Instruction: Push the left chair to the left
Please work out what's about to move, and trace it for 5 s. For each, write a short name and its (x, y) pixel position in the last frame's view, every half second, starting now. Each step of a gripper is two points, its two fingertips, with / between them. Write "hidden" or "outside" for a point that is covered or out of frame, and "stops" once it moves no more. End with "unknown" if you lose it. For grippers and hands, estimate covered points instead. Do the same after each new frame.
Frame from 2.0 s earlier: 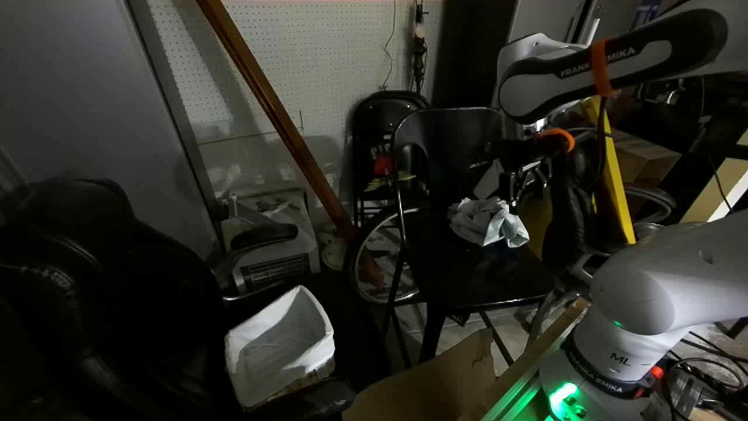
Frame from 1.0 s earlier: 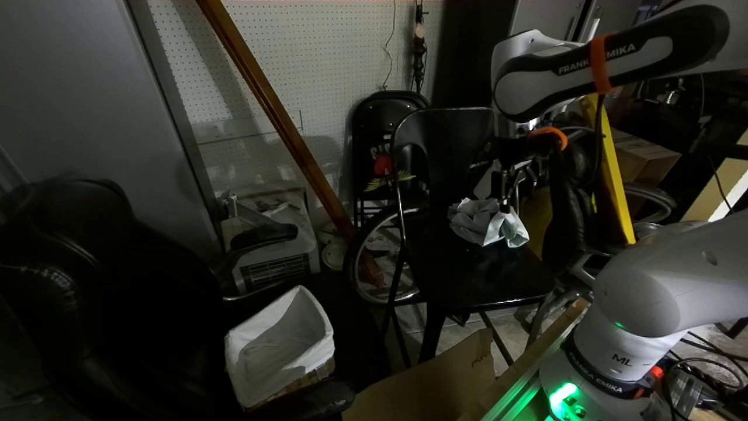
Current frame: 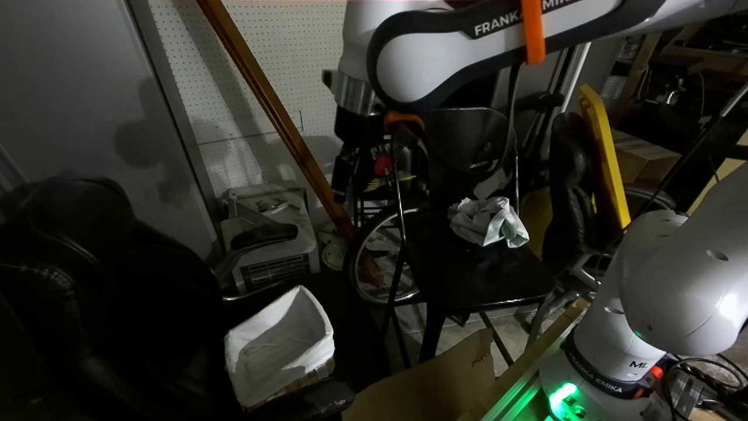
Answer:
gripper: (353, 175)/(341, 199) (279, 197)/(273, 226) (272, 198)/(267, 226) (265, 199)/(261, 227) (218, 211)/(217, 238) (183, 227)/(182, 256) (151, 249)/(145, 279) (129, 247)/(117, 279) (114, 249)/(101, 282) (103, 253)/(92, 287) (97, 254)/(87, 288)

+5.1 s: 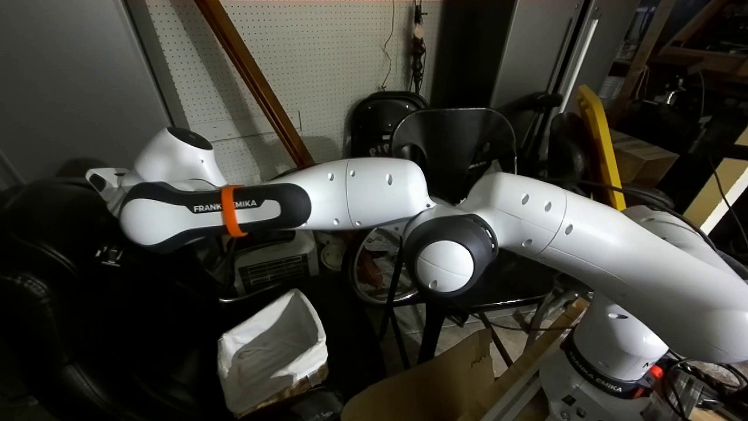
black leather office chair: (166, 323) (165, 323) (160, 325) (152, 329) (142, 335) (136, 338) stops
wicker basket with white liner: (273, 354) (271, 357) (267, 359) (257, 365) (243, 372) (236, 375) stops
gripper: (97, 254)/(87, 288) (97, 253)/(87, 287) (90, 253)/(93, 289) (63, 263)/(77, 302) outside/(14, 342) outside outside/(24, 381) (100, 322)/(126, 346) (186, 320)/(202, 337) (244, 298)/(250, 314) (249, 295)/(254, 311)

